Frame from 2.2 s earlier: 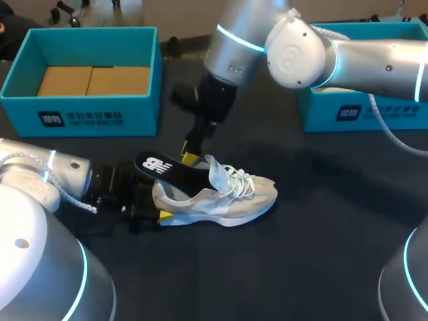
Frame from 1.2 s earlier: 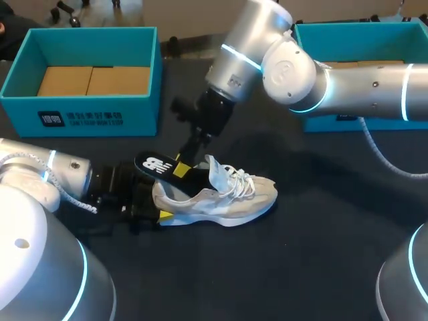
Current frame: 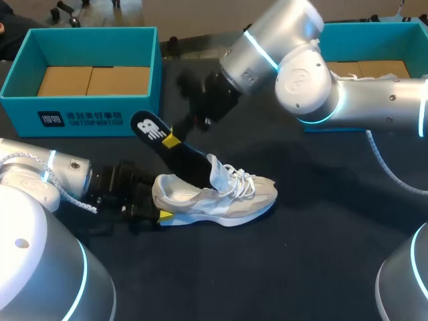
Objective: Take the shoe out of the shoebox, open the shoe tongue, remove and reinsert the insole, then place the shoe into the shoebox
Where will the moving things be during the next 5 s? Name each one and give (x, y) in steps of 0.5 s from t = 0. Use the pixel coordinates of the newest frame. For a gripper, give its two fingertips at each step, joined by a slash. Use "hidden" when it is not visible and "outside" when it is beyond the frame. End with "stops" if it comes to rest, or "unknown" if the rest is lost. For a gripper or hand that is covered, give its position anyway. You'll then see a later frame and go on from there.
black insole with blue underside: (179, 155) (179, 130) (179, 100) (189, 82) (190, 82) (201, 70) (215, 48) (216, 36) (214, 33) (241, 35) (261, 40)
robot's right gripper: (166, 146)/(166, 145) (164, 118)/(165, 117) (164, 91)/(164, 90) (176, 72)/(176, 71) (178, 72)/(178, 71) (190, 58)/(191, 57) (210, 22)/(210, 21) (207, 2)/(207, 2) (207, 5)/(207, 5) (231, 6)/(231, 6) (253, 10)/(253, 10)

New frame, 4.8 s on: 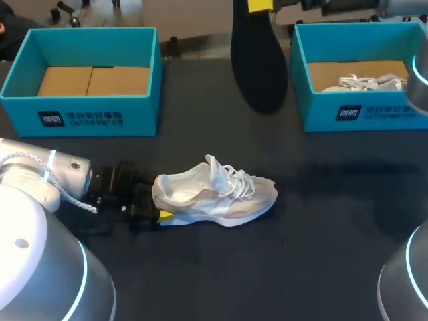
black insole with blue underside: (257, 36) (265, 47) (265, 71) (268, 95) (272, 112) (276, 123) stops
robot's left gripper: (174, 190)/(173, 215) (174, 190)/(173, 215) (174, 190)/(173, 215) (174, 190)/(173, 215) (174, 190)/(173, 215) (174, 190)/(173, 215) (174, 190)/(173, 215) (173, 188)/(172, 215) (169, 185)/(167, 214) (164, 181)/(159, 211) (160, 178)/(155, 208)
robot's right gripper: (249, 7)/(249, 7) (255, 17)/(255, 17) (254, 41)/(254, 41) (257, 68)/(257, 69) (266, 83)/(266, 83) (270, 93)/(270, 93) stops

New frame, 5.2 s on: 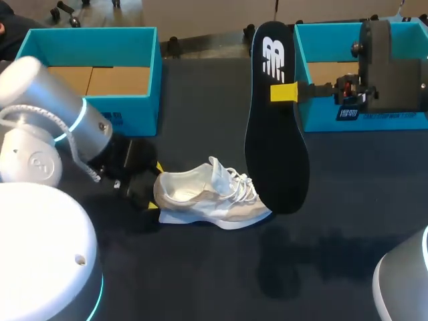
white and beige sneaker: (215, 198) (215, 198) (215, 198) (215, 198) (215, 198) (215, 198) (215, 198) (215, 199) (211, 197) (207, 197) (209, 187)
robot's left gripper: (160, 176)/(155, 207) (165, 170)/(159, 202) (167, 167)/(160, 199) (170, 160)/(163, 193) (186, 152)/(179, 185) (202, 158)/(197, 183) (206, 174)/(205, 183) (207, 181)/(206, 182) (211, 173)/(210, 174) (207, 177)/(206, 178) (212, 167)/(210, 167)

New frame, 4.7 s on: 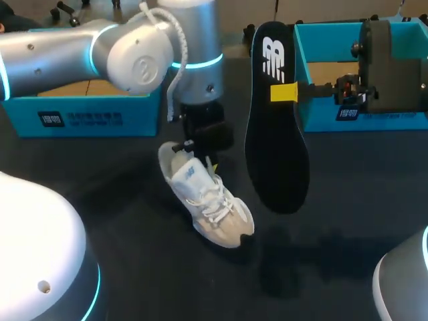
white and beige sneaker: (206, 197) (209, 183) (215, 189) (220, 194) (223, 198) stops
black insole with blue underside: (276, 124) (276, 124) (276, 124) (276, 124) (276, 124) (276, 124) (285, 113) (315, 109) (334, 104) (335, 89) (331, 71)
robot's left gripper: (208, 176)/(206, 177) (217, 165)/(215, 165) (228, 173)/(227, 172) (231, 181)/(229, 181) (235, 187)/(228, 184) (261, 172)/(230, 165) (270, 149)/(233, 148) (262, 138)/(223, 142) (261, 137)/(222, 144) (269, 107)/(233, 122) (260, 79)/(228, 100)
robot's right gripper: (271, 95)/(271, 95) (271, 95)/(271, 95) (271, 95)/(271, 95) (271, 95)/(271, 95) (271, 95)/(271, 95) (271, 95)/(271, 95) (282, 82)/(282, 83) (317, 76)/(318, 76) (343, 76)/(343, 76) (339, 56)/(339, 57) (333, 39)/(333, 40)

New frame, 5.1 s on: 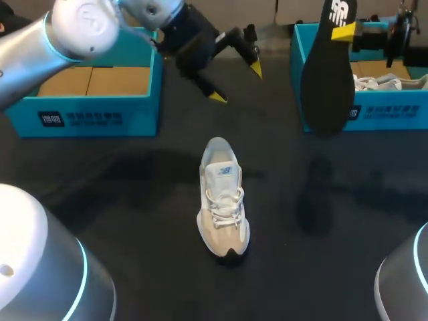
black insole with blue underside: (330, 67) (316, 53) (311, 54) (285, 64) (269, 68) (267, 66) (256, 65) (249, 67) (245, 63) (243, 63) (241, 62)
robot's left gripper: (258, 75)/(227, 98) (250, 60)/(228, 90) (250, 54)/(237, 86) (254, 49)/(247, 82) (261, 55)/(259, 76) (263, 64)/(263, 66) (252, 61)/(252, 64) (245, 63)/(245, 66) (242, 59)/(242, 62) (236, 65)/(236, 68) (236, 61)/(236, 63)
robot's right gripper: (332, 36)/(332, 37) (316, 24)/(316, 25) (311, 28)/(311, 29) (283, 36)/(283, 37) (267, 39)/(267, 40) (264, 38)/(264, 41) (275, 41)/(277, 69) (293, 49)/(293, 80) (295, 51)/(293, 82) (302, 54)/(300, 86) (303, 55)/(300, 86)

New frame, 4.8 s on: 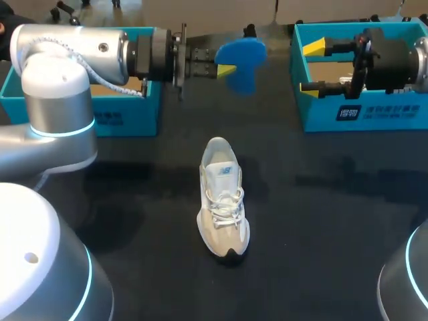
black insole with blue underside: (241, 64) (239, 58) (239, 67) (239, 75) (242, 84) (247, 92) (251, 92) stops
robot's left gripper: (236, 63)/(236, 66) (235, 59)/(235, 61) (232, 53)/(232, 54) (232, 63)/(232, 62) (239, 71)/(240, 69) (243, 78)/(243, 75) (247, 76)/(247, 74) (248, 76)/(248, 74) (248, 74)/(248, 72) stops
robot's right gripper: (303, 55)/(300, 86) (303, 55)/(300, 86) (303, 54)/(300, 86) (303, 54)/(300, 86) (291, 52)/(295, 83) (277, 48)/(293, 76) (261, 43)/(288, 69) (246, 38)/(284, 60) (236, 44)/(280, 58) (234, 48)/(280, 55) (230, 49)/(277, 52)

